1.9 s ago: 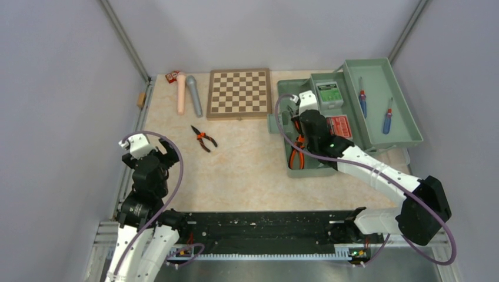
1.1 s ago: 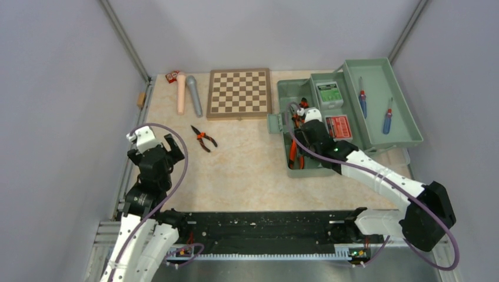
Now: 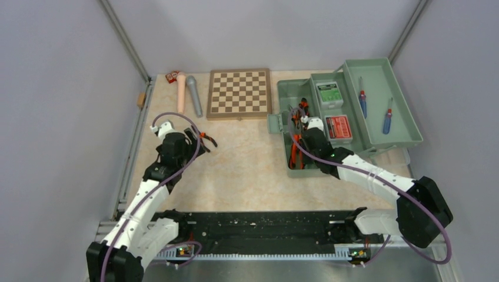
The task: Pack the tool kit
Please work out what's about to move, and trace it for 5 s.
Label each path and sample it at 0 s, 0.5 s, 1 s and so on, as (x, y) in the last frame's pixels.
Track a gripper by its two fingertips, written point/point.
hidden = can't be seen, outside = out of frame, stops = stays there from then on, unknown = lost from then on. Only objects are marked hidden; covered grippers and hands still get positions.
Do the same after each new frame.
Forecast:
orange and black needle-nose pliers: (203, 139) (203, 139) (203, 139) (221, 135) (238, 132) (268, 133) (309, 140) (314, 148) (316, 150) (315, 149) (307, 149)
robot's left gripper: (182, 155)/(200, 144) (192, 155)/(202, 148) (197, 146)/(205, 142) (201, 146)/(201, 146) (215, 140)/(216, 140) (265, 127)/(267, 127) (302, 136)/(304, 136) (299, 138)/(315, 139) (274, 128)/(290, 129) (277, 143)/(287, 144) (276, 143)/(276, 143)
robot's right gripper: (304, 153)/(306, 153) (293, 137)/(307, 134) (292, 143)/(309, 137) (294, 143)/(311, 137) (286, 147)/(304, 141) (322, 135)/(347, 130) (349, 135)/(375, 137) (351, 135)/(377, 137) (352, 135)/(379, 138) (352, 135)/(379, 138) (346, 129)/(374, 131)

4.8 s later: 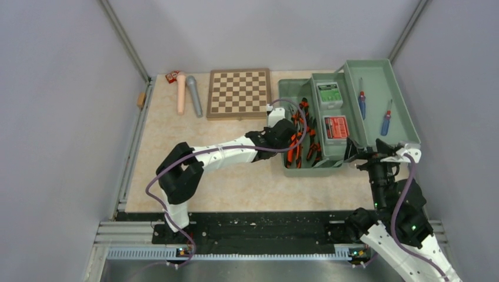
orange and black needle-nose pliers: (313, 149) (293, 149) (282, 153) (278, 149) (275, 145) (274, 143) (274, 143) hidden hidden hidden hidden
green toolbox with clear lid: (344, 119) (324, 130) (318, 135) (314, 136) (311, 133) (312, 131) (310, 128) (312, 126) (317, 122) (326, 117) (323, 118)
robot's left gripper: (282, 143)/(282, 143) (260, 147)/(260, 147) (250, 153)/(250, 153) (249, 152)/(250, 152) (247, 135)/(247, 135) (248, 134)/(248, 134) (248, 133)/(248, 133) (253, 136)/(255, 136) (264, 140)/(267, 140) (281, 151)/(284, 150) (268, 153)/(273, 150)
robot's right gripper: (350, 135)/(378, 138) (336, 114)/(367, 113) (376, 95)/(403, 107) (382, 126)/(398, 143) (364, 149)/(374, 163) (359, 165)/(363, 170) (371, 159)/(372, 159) (378, 141)/(379, 141) (380, 116)/(381, 116) (352, 95)/(352, 95) (328, 105)/(329, 105)

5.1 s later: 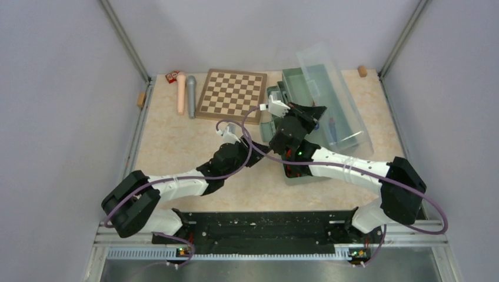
green toolbox with clear lid: (321, 118) (313, 123) (304, 127) (303, 128) (303, 128) (303, 128) (303, 128) (306, 128) stops
robot's left gripper: (267, 151)/(271, 148) (257, 156)/(260, 152) (253, 157)/(257, 153) (250, 156)/(254, 152) (232, 148)/(236, 145) (229, 145)/(238, 141) (260, 145)/(273, 143) (278, 151)/(289, 151) (250, 149)/(262, 144) (254, 139)/(261, 135) (267, 133)/(270, 129)
robot's right gripper: (324, 107)/(324, 106) (293, 124)/(299, 114) (269, 133)/(278, 120) (259, 132)/(273, 119) (317, 88)/(353, 87) (333, 71)/(367, 70) (319, 103)/(341, 105) (316, 110)/(334, 113) (320, 118)/(337, 121) stops

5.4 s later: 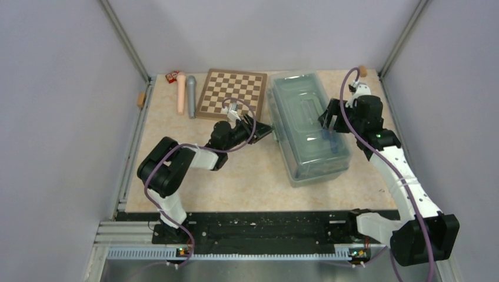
robot's left gripper: (271, 130)/(274, 127) (275, 128)/(276, 127) (267, 132)/(268, 131) (254, 134)/(255, 133) (265, 136)/(269, 132) (267, 136)/(272, 131) (267, 136)/(272, 130) (272, 132)/(276, 127) stops

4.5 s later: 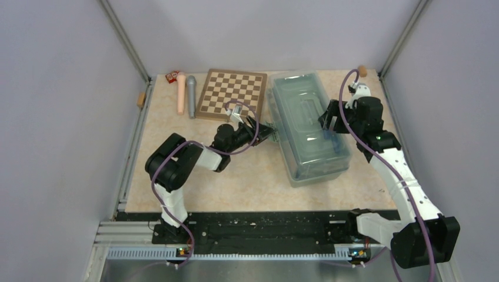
robot's left gripper: (272, 133)/(277, 129) (272, 134)/(278, 129) (272, 135)/(278, 131) (272, 129)/(280, 126) (276, 127)/(278, 126) (273, 130)/(277, 128) (273, 131)/(278, 125) (276, 129)/(280, 123) (273, 129)/(280, 122) (249, 115)/(262, 110) (171, 121)/(195, 113)
robot's right gripper: (319, 119)/(337, 120) (319, 119)/(337, 120) (319, 119)/(337, 120) (319, 119)/(337, 120) (319, 119)/(337, 120) (319, 119)/(337, 120) (320, 119)/(338, 120) (321, 119)/(339, 120) (324, 122)/(345, 124) (354, 114)/(380, 119) (368, 132)/(399, 137)

